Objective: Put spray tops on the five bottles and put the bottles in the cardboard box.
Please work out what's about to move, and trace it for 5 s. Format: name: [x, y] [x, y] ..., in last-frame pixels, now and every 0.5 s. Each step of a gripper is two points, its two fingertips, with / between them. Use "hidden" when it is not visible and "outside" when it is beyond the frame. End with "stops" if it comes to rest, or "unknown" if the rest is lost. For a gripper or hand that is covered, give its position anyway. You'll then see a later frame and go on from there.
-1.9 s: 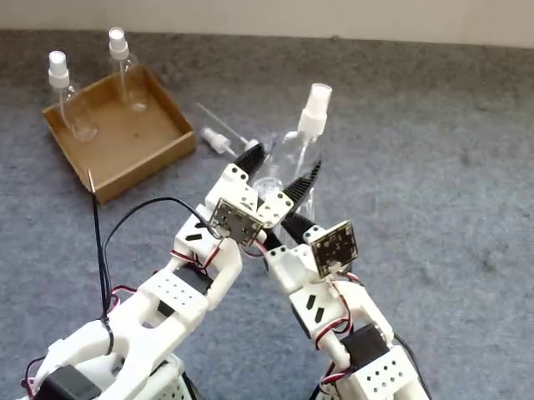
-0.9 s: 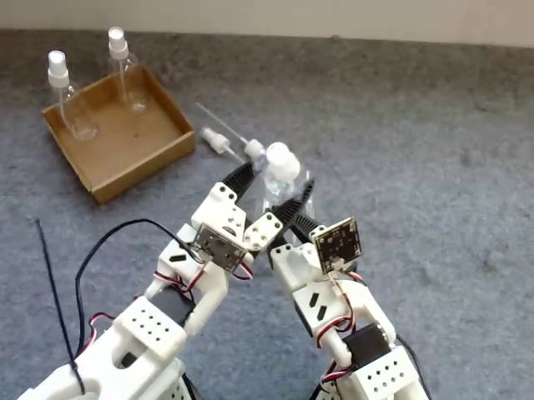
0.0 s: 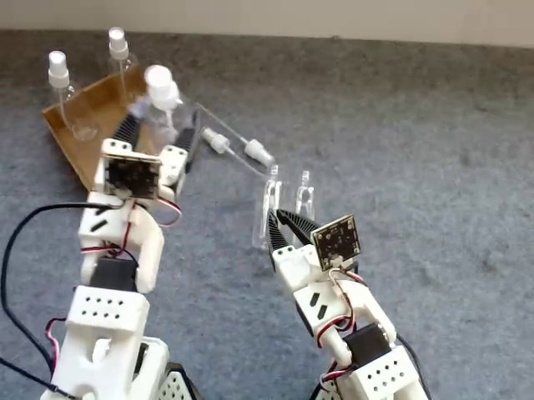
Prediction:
clear bottle with white spray top: [165, 112] [147, 88] [154, 87] [139, 94] [140, 95] [154, 96] [164, 100] [160, 106] stops
left gripper: [135, 109]/[198, 107] [125, 94]/[172, 93] [133, 87]/[175, 82] [122, 97]/[161, 86] [124, 97]/[163, 87] [136, 99]/[176, 92] [146, 102]/[190, 101] [147, 106]/[194, 105] [147, 107]/[194, 106] [147, 110]/[199, 112] [143, 114]/[202, 120]

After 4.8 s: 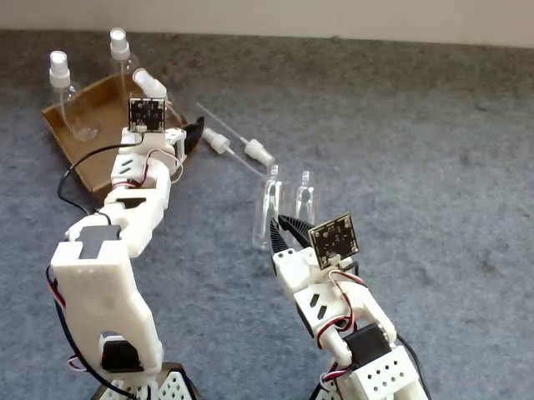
clear plastic bottle: [268, 208] [268, 208] [268, 208] [268, 208] [268, 208] [268, 208] [268, 208] [268, 208] [262, 200] [260, 192] [242, 201]
left gripper: [147, 112]/[203, 117] [138, 117]/[200, 124] [129, 122]/[197, 131] [165, 168]/[237, 188] [222, 183]/[275, 208] [238, 189]/[285, 212] [243, 194]/[289, 215] [249, 200]/[293, 217] [247, 187]/[281, 201] [245, 177]/[282, 190] [227, 191]/[272, 207]
right gripper: [272, 217]/[279, 215] [281, 214]/[288, 212] [291, 210]/[298, 208] [323, 203]/[330, 202] [341, 200]/[348, 199] stops

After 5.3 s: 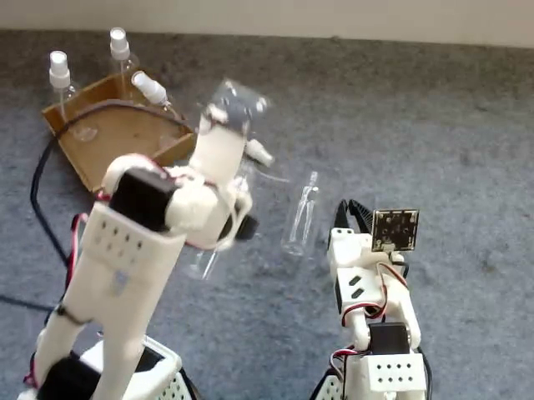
clear plastic bottle: [218, 224] [186, 219] [172, 212] [164, 212] [165, 215] stops
white spray top with tube: [242, 138] [242, 138] [242, 138] [242, 138] [242, 138] [241, 138] [238, 136] [245, 133] [275, 119] [337, 89] [402, 63]
left gripper: [207, 212]/[255, 231] [169, 199]/[220, 213] [153, 196]/[206, 205] [140, 198]/[197, 201] [141, 201]/[197, 204] stops
right gripper: [343, 200]/[350, 199] [343, 205]/[350, 204] [340, 219]/[348, 218] [320, 197]/[330, 193] [285, 180]/[300, 169] [259, 163]/[277, 149] [255, 155]/[270, 142] [260, 151]/[271, 141] [288, 141]/[300, 131] [350, 115]/[363, 105] [416, 97]/[429, 87]

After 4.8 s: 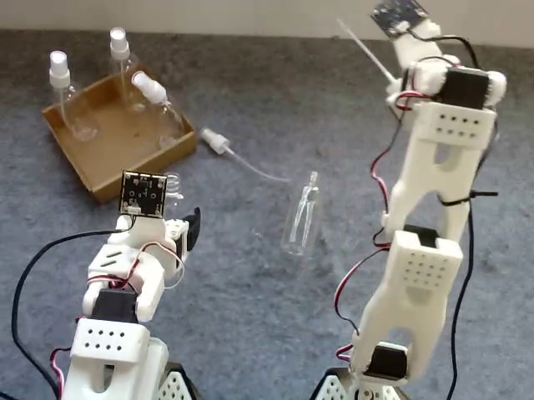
clear plastic bottle: [303, 215] [303, 215] [303, 215] [303, 215] [300, 214] [295, 213] [291, 212] stops
white spray top with tube: [385, 72] [427, 50] [396, 95] [365, 137] [359, 168] [357, 198] [355, 227] [356, 230] stops
right gripper: [399, 102]/[412, 93] [441, 89]/[455, 79] [413, 135]/[428, 123] [392, 174]/[405, 161] [386, 198]/[401, 179] [383, 220]/[401, 194] [380, 242]/[400, 208] [388, 230]/[436, 203] [393, 220]/[444, 224] [381, 221]/[424, 245] [372, 220]/[405, 247]

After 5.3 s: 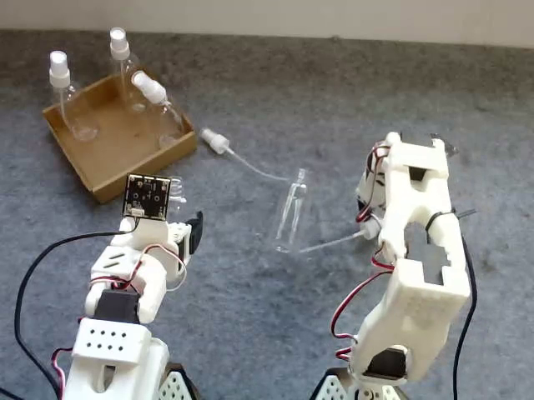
clear plastic bottle: [169, 221] [169, 221] [186, 228] [223, 248] [261, 273] [276, 284] [275, 285] [274, 283] [269, 269] [265, 253] [260, 249]
white spray top with tube: [355, 235] [367, 227] [376, 210] [366, 182] [357, 172] [351, 180] [340, 192] [325, 197] [316, 206] [292, 216] [282, 223]
left gripper: [146, 206]/[201, 211] [146, 206]/[201, 211] [166, 210]/[219, 221] [208, 225]/[255, 249] [254, 248]/[293, 283] [271, 258]/[306, 296] [270, 258]/[305, 298] [269, 256]/[305, 294] [265, 242]/[304, 278] [267, 230]/[305, 267] [259, 224]/[300, 260]
right gripper: [371, 217]/[399, 241] [378, 204]/[399, 217] [383, 175]/[402, 183] [367, 147]/[391, 151] [357, 141]/[385, 141] [352, 152]/[380, 149] [343, 166]/[369, 165] [328, 169]/[353, 167] [320, 179]/[346, 176] [295, 196]/[320, 190] [286, 203]/[311, 197]

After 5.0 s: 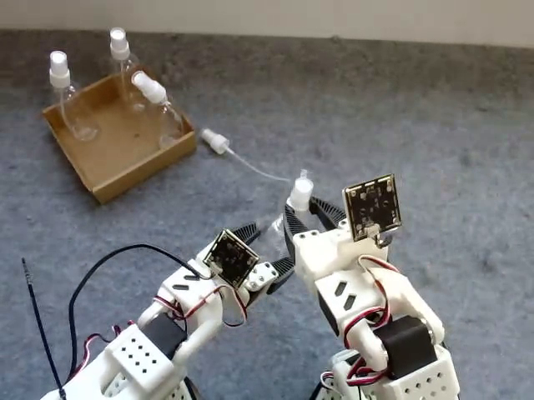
clear plastic bottle: [260, 249] [260, 249] [259, 248] [259, 246] [262, 242] [241, 224] [220, 209] [208, 202] [202, 192] [204, 180] [218, 165]
white spray top with tube: [282, 223] [282, 224] [282, 223] [281, 220] [282, 216] [257, 197] [231, 180] [216, 172] [207, 163] [206, 154] [220, 141]
left gripper: [259, 224]/[300, 260] [259, 224]/[299, 259] [258, 224]/[297, 258] [257, 222]/[295, 255] [255, 219]/[295, 249] [231, 203]/[278, 221] [207, 189]/[258, 195] [192, 183]/[243, 186] [183, 174]/[237, 174] [181, 162]/[239, 160] [194, 148]/[255, 150]
right gripper: [286, 203]/[311, 197] [287, 207]/[314, 199] [288, 210]/[319, 200] [291, 211]/[335, 193] [295, 214]/[343, 192] [287, 225]/[330, 205] [280, 220]/[311, 206] [276, 204]/[291, 197] [275, 198]/[283, 193] stops

